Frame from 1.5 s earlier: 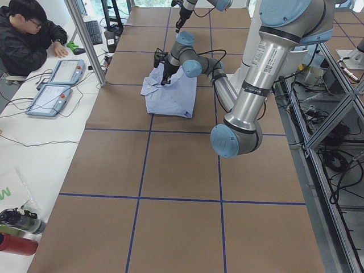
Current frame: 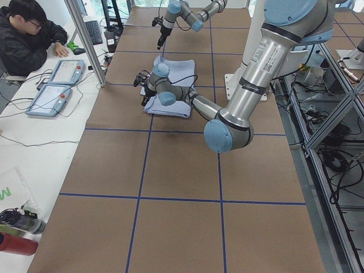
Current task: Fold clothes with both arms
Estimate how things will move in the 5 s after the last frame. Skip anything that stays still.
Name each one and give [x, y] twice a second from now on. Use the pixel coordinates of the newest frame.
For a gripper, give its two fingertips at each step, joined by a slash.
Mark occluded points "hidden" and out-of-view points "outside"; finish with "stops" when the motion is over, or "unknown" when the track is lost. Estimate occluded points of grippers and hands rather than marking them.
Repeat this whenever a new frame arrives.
light blue shirt: [169, 88] [169, 88] [169, 88] [169, 88] [169, 88] [169, 88] [168, 88] [166, 88] [160, 91] [156, 92] [155, 92]
robot's left gripper: [143, 105]/[147, 99] [144, 94]/[153, 84] [163, 106]/[171, 96] [176, 116]/[182, 105] [182, 117]/[188, 106] [185, 117]/[190, 108] [186, 112]/[187, 111] [174, 115]/[174, 115] [142, 118]/[142, 118] [123, 106]/[123, 105] [116, 103]/[120, 99]
robot's right gripper: [159, 49]/[161, 46] [159, 39]/[163, 35] [160, 38]/[164, 34] [160, 38]/[164, 34] [160, 38]/[164, 33] [160, 38]/[164, 34] [160, 38]/[164, 34] [160, 39]/[164, 34] stops

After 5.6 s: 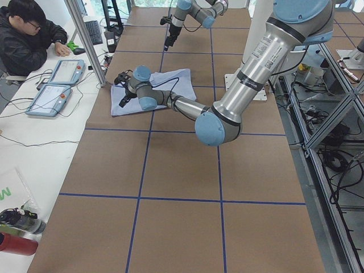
robot's left gripper: [123, 106]/[132, 97] [124, 108]/[133, 98] [125, 108]/[134, 99] [125, 108]/[134, 98] [126, 107]/[135, 98] [126, 107]/[135, 98] [126, 109]/[135, 99] [127, 107]/[136, 97] [153, 95]/[157, 82] [179, 94]/[178, 81] [189, 100]/[186, 88]
robot's right gripper: [166, 52]/[171, 48] [171, 66]/[178, 62] [171, 76]/[179, 73] [175, 79]/[183, 74] [174, 77]/[182, 72] [174, 77]/[181, 73] [176, 78]/[179, 76] [176, 77]/[176, 77] [175, 70]/[175, 69] stops

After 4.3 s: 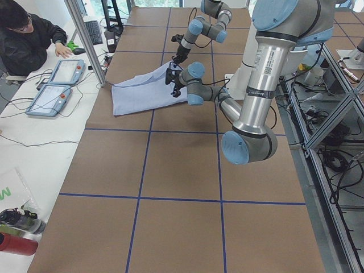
light blue shirt: [154, 91] [154, 91] [154, 91] [154, 90] [155, 90] [159, 89] [163, 87] [167, 85] [170, 85] [174, 84] [175, 84]
robot's left gripper: [172, 94]/[173, 80] [186, 98]/[183, 85] [193, 102]/[190, 90] [195, 101]/[192, 89] [194, 100]/[191, 89] [192, 96]/[190, 90] [192, 87]/[192, 86] [199, 70]/[198, 69] [204, 62]/[204, 62] [190, 71]/[190, 70] [173, 73]/[173, 73]
robot's right gripper: [175, 68]/[175, 68] [174, 67]/[175, 67] [174, 67]/[174, 67] [174, 67]/[174, 67] [174, 67]/[174, 67] [174, 67]/[174, 67] [176, 66]/[176, 65] [195, 58]/[195, 58] [204, 49]/[204, 49] [190, 54]/[190, 54] [177, 60]/[177, 60]

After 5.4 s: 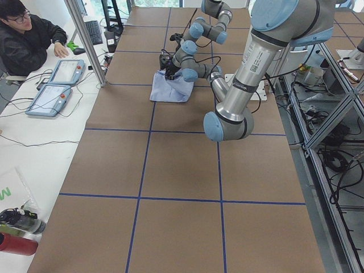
robot's left gripper: [165, 78]/[165, 77] [159, 84]/[159, 84] [155, 91]/[155, 85] [148, 94]/[153, 84] [146, 97]/[153, 87] [146, 97]/[153, 87] [146, 98]/[153, 87] [147, 98]/[154, 88] [151, 101]/[158, 91] [154, 109]/[162, 99] [149, 114]/[160, 106]
robot's right gripper: [171, 65]/[171, 65] [167, 71]/[167, 71] [163, 70]/[166, 68] [160, 65]/[167, 60] [173, 77]/[179, 71] [172, 84]/[176, 77] [156, 84]/[161, 77] [141, 75]/[147, 69] [144, 65]/[150, 59] [159, 46]/[161, 39] [176, 21]/[175, 14]

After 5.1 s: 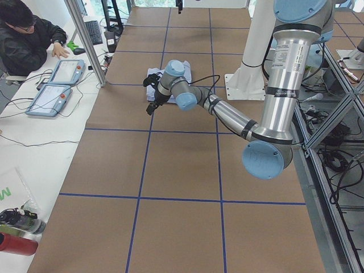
robot's left gripper: [149, 114]/[160, 106] [149, 132]/[158, 120] [133, 165]/[144, 151] [152, 188]/[159, 170] [168, 198]/[174, 178] [160, 209]/[166, 187] [156, 212]/[160, 190] [155, 218]/[160, 196] stops
robot's right gripper: [180, 14]/[177, 8] [188, 7]/[186, 2] stops

